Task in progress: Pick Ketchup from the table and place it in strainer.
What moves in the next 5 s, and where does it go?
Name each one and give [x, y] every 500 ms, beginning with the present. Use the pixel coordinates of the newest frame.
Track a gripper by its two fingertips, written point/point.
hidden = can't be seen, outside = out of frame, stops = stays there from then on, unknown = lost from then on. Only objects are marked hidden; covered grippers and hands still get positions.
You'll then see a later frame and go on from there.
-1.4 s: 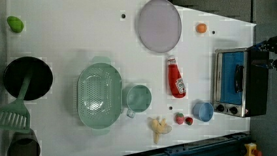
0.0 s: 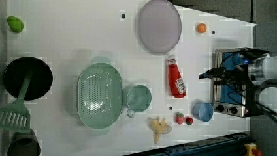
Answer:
red ketchup bottle: [176, 79] [176, 79] [176, 79] [178, 80] [194, 80] [209, 80] [213, 81] [181, 86] [149, 90] [120, 95] [106, 98]
robot gripper: [199, 77]/[205, 76] [193, 77]/[199, 77] [179, 81]/[186, 82] [170, 88]/[182, 88] [183, 89]/[196, 89] [197, 90]/[210, 91] [200, 93]/[213, 93] [167, 97]/[180, 98] [134, 102]/[147, 104] [105, 107]/[118, 108] [92, 109]/[106, 109]

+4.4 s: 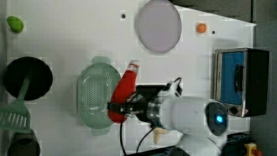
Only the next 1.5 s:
red ketchup bottle: [123, 94] [109, 98] [99, 95] [97, 95]
robot gripper: [108, 106]/[121, 108] [93, 109]/[108, 109] [89, 106]/[104, 107] [125, 89]/[137, 92]

